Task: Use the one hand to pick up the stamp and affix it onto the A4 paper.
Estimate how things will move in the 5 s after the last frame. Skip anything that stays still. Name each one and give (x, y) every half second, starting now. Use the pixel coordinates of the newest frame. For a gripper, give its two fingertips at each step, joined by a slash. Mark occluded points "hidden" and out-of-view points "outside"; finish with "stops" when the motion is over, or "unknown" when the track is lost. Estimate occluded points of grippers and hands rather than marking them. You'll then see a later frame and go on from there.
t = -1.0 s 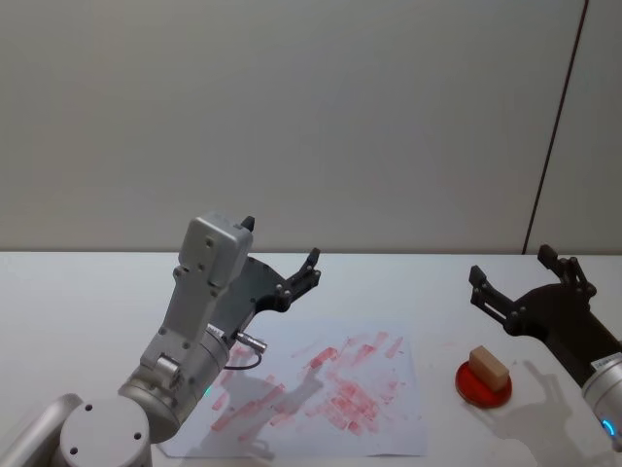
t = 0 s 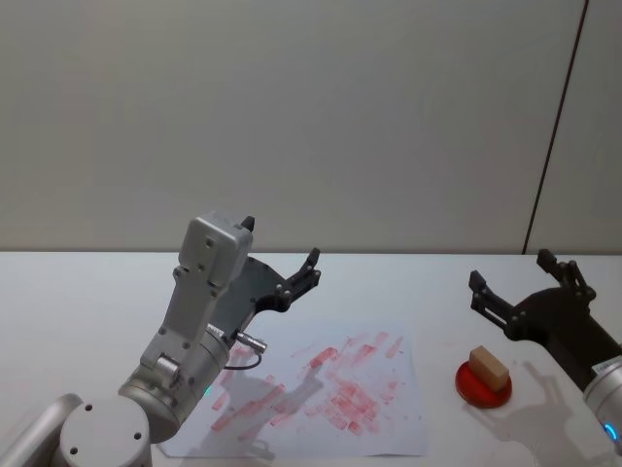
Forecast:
wooden block stamp: (489, 369) (489, 369) (489, 369) (489, 369) (489, 369) (489, 368) (479, 356) (440, 341) (398, 345) (382, 355) (377, 363)
robot's right gripper: (477, 279)/(540, 257) (482, 321)/(542, 295) (490, 356)/(546, 329) (479, 375)/(532, 346) (473, 377)/(517, 353) (477, 366)/(498, 355) (478, 354)/(490, 348) (436, 335)/(447, 328) (391, 342)/(402, 334) (371, 354)/(381, 347) (365, 366)/(376, 359)

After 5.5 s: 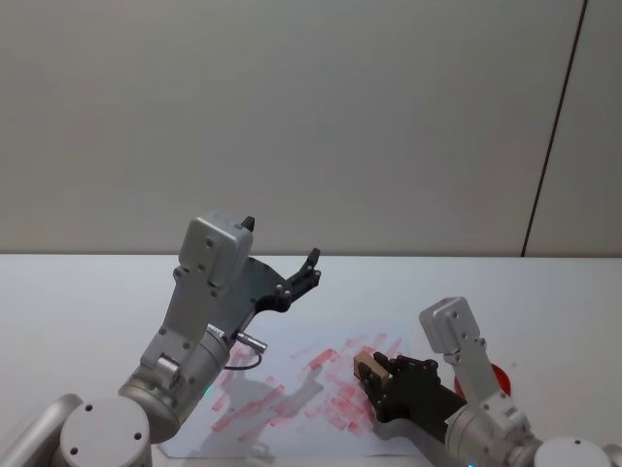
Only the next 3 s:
wooden block stamp: (371, 372) (375, 358) (408, 306) (454, 315) (476, 340) (484, 355) (483, 366)
robot's right gripper: (365, 371)/(376, 363) (369, 357)/(380, 349) (403, 302)/(415, 296) (448, 312)/(460, 305) (470, 335)/(482, 329) (477, 351)/(489, 345) (472, 359)/(496, 346)

